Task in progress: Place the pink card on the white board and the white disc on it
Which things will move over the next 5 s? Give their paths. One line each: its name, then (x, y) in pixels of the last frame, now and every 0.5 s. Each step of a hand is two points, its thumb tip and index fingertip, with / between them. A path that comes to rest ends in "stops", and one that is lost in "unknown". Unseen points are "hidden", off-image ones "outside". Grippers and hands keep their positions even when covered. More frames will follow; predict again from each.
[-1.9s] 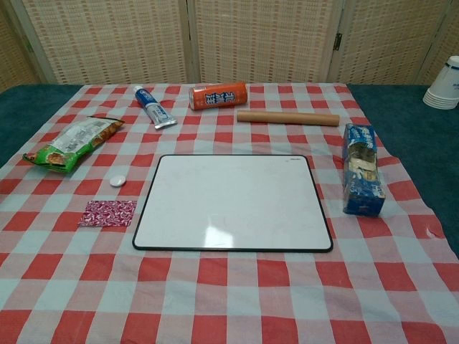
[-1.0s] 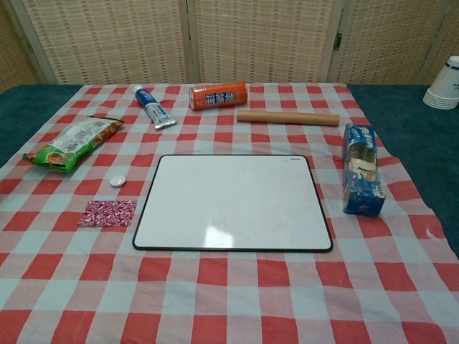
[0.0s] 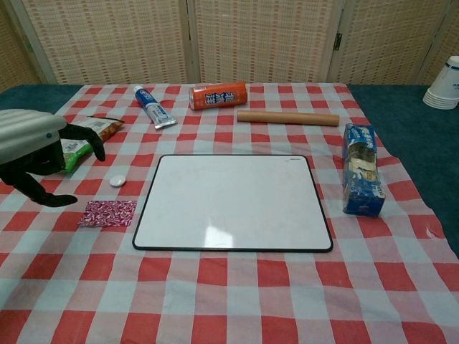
pink patterned card: (108, 214) (108, 214) (108, 214) (108, 214) (108, 214) (108, 214) (108, 214) (112, 210) (136, 186) (187, 190) (213, 183)
robot hand: (75, 199)/(102, 159) (108, 209)/(125, 174) (109, 218)/(127, 184) (108, 228)/(127, 195) (109, 227)/(126, 194) (107, 228)/(123, 195) (106, 230)/(121, 199) (110, 225)/(124, 197) (132, 202)/(149, 173) (184, 205)/(198, 177) (212, 198)/(222, 171)

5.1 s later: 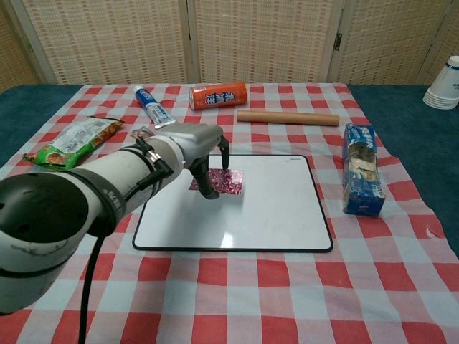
pink patterned card: (217, 181) (219, 191) stops
small white disc: hidden hidden (118, 181) (118, 181) (118, 181) (118, 181) (118, 181) (123, 178) (136, 170) (177, 168) (216, 172)
robot hand: (217, 196)/(225, 168) (210, 193)/(221, 162) (172, 181)/(182, 153) (133, 183)/(140, 165) (124, 187)/(132, 170) (119, 188)/(126, 172) (117, 189)/(123, 173) (121, 186)/(126, 171) (134, 179)/(139, 163) (175, 177)/(180, 161) (214, 182)/(218, 165)

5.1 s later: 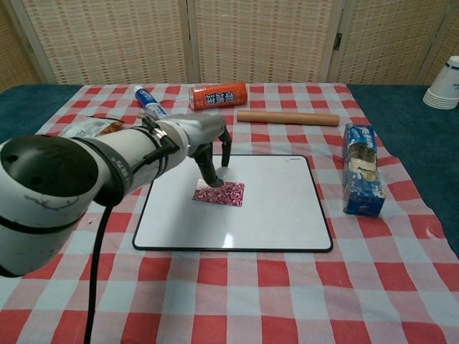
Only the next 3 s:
small white disc: (223, 173) (222, 180) (223, 187) stops
robot hand: (221, 183)/(224, 166) (220, 190)/(223, 173) (221, 195)/(225, 178) (219, 188)/(225, 167) (186, 152)/(193, 124) outside outside

